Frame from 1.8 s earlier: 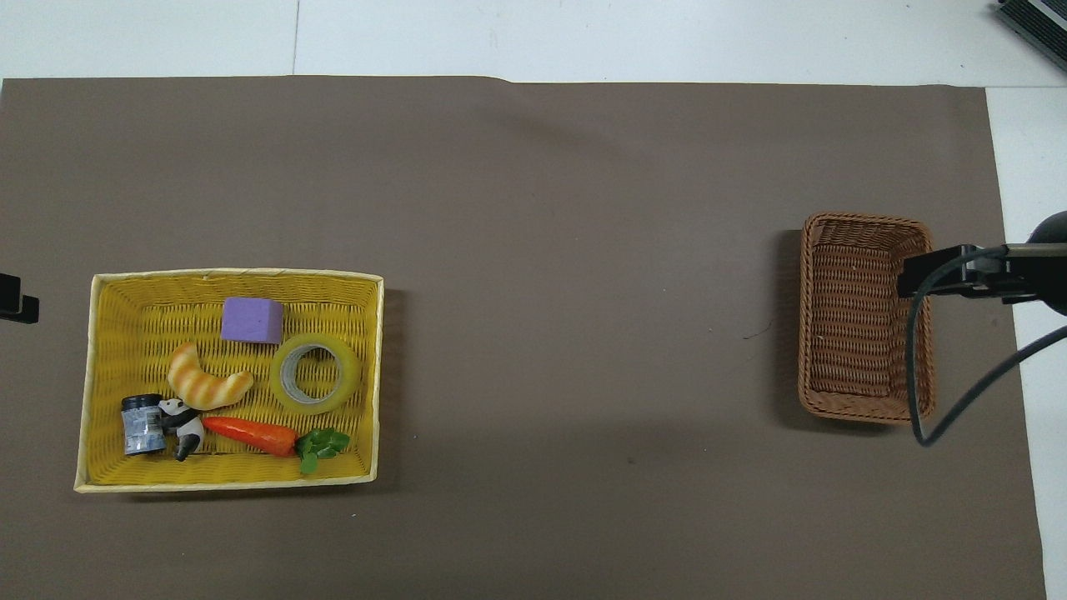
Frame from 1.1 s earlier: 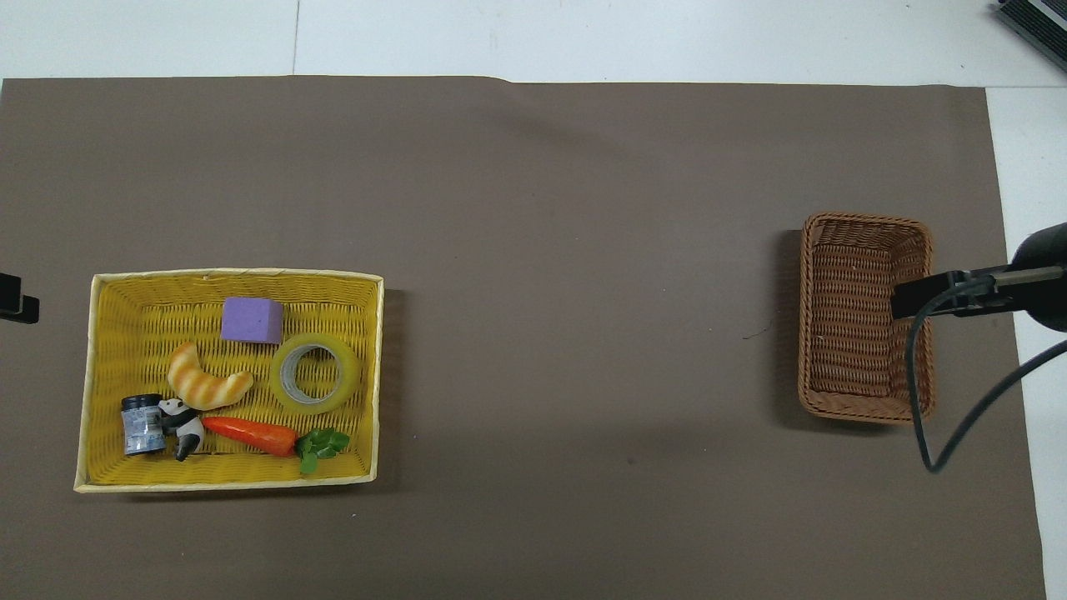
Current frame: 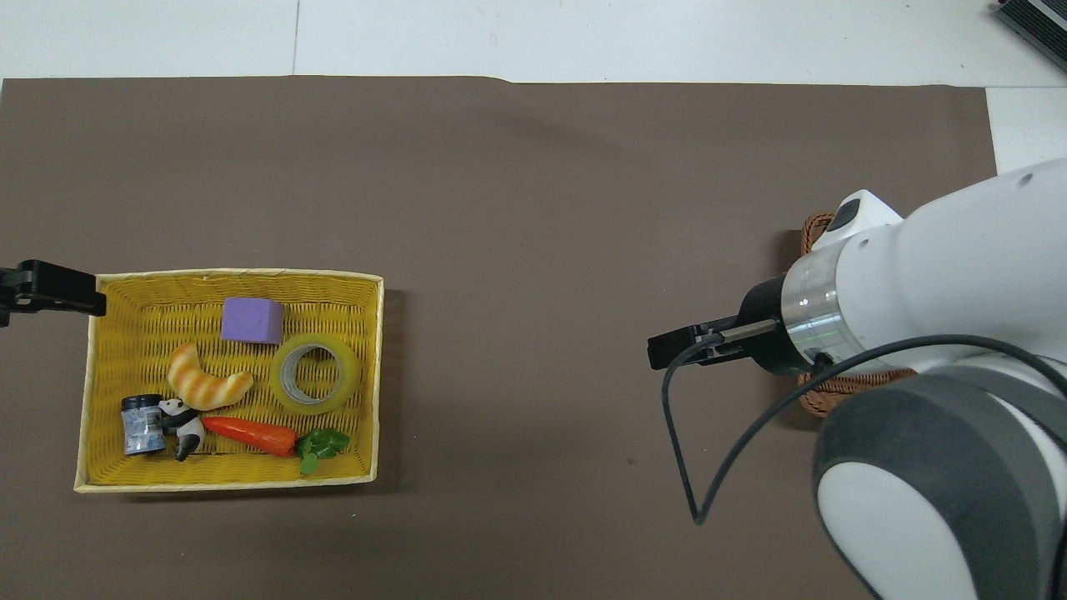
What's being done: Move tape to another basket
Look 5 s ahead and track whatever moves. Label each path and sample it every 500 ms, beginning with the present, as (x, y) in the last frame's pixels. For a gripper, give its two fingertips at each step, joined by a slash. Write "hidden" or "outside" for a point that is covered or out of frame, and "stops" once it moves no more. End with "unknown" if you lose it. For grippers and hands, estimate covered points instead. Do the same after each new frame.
yellow tape roll: (315, 372) (315, 372) (315, 372) (315, 372) (317, 361) (326, 328) (386, 340) (441, 360) (456, 361) (471, 361) (561, 368)
robot's left gripper: (101, 303)/(11, 313) (210, 305)/(135, 324) (293, 336)/(235, 356) (297, 362)/(267, 373) (293, 369)/(279, 373) (293, 334)/(278, 339) (363, 345)/(349, 350) (413, 365)/(399, 368) (431, 366)/(416, 369) (443, 355)/(399, 364) (374, 323)/(310, 340)
robot's right gripper: (722, 345)/(647, 356) (614, 356)/(540, 357) (552, 370)/(479, 370) (527, 386)/(454, 387) (527, 385)/(454, 386) (507, 379)/(436, 361) (499, 379)/(431, 352) (499, 380)/(431, 355) (489, 382)/(451, 368) (487, 378)/(487, 378) (563, 376)/(563, 376)

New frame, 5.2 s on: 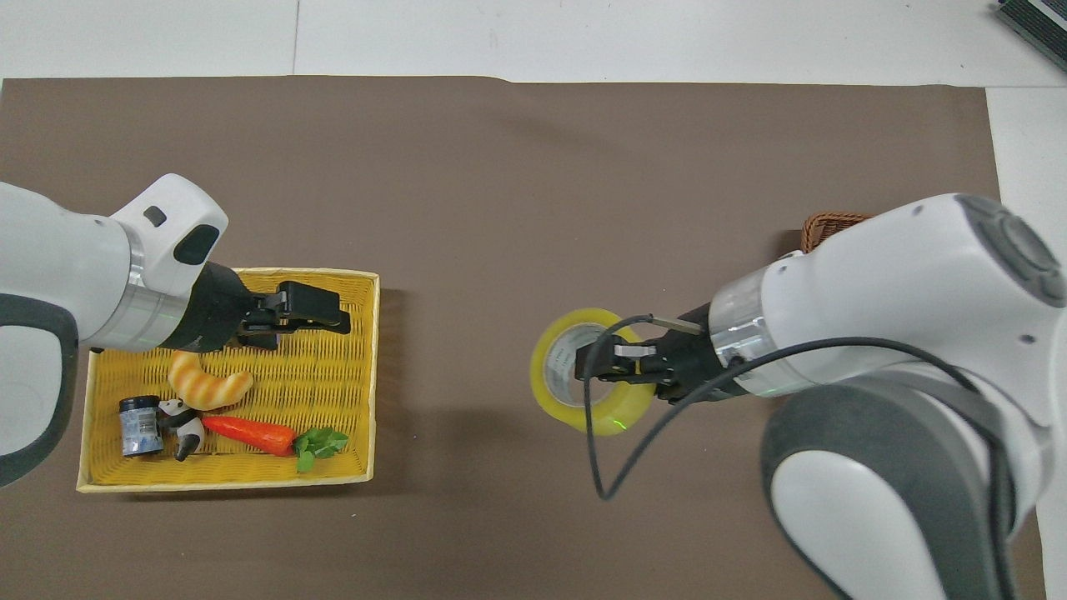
yellow tape roll: (594, 370) (797, 337) (884, 306) (889, 319) (878, 329) (867, 337) stops
robot's left gripper: (343, 321)/(277, 337) (220, 311)/(141, 324) (111, 308)/(19, 316) (108, 306)/(18, 315) (93, 290)/outside (89, 274)/outside stops
robot's right gripper: (605, 387)/(605, 387) (807, 351)/(807, 351) (891, 315)/(891, 315) (893, 325)/(893, 325) (878, 332)/(878, 332) (869, 336)/(867, 337) (888, 321)/(864, 336) (909, 269)/(869, 290) (880, 259)/(818, 272) (869, 281)/(795, 281) (1006, 318)/(912, 314)

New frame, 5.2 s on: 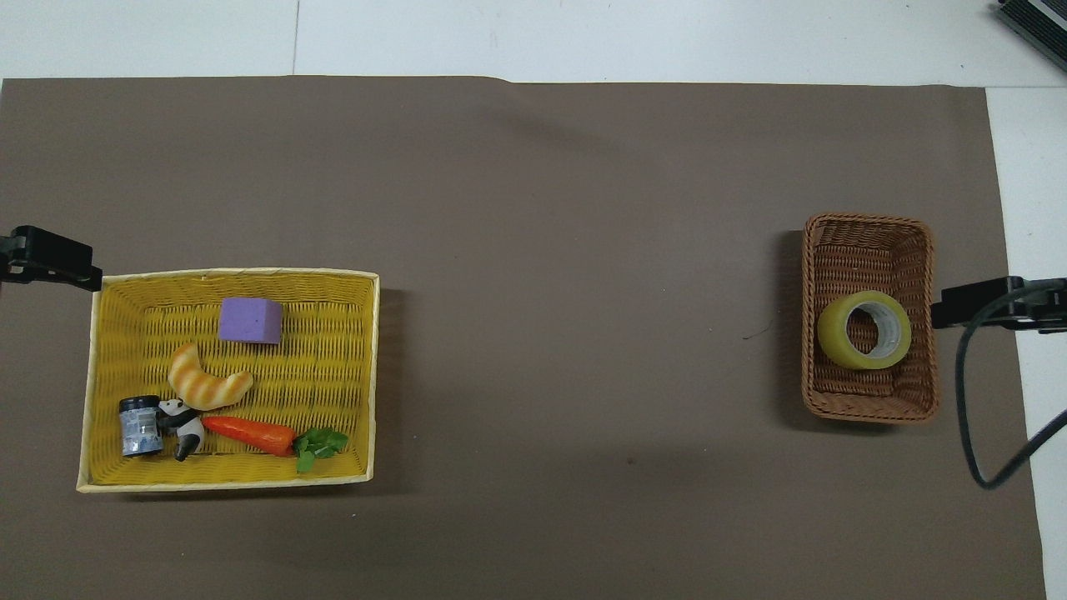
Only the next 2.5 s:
robot's right gripper: (1038, 321)/(939, 316) (1047, 324)/(948, 323) (1064, 329)/(965, 328) (1064, 329)/(966, 329) (1064, 329)/(966, 329) outside/(975, 329)

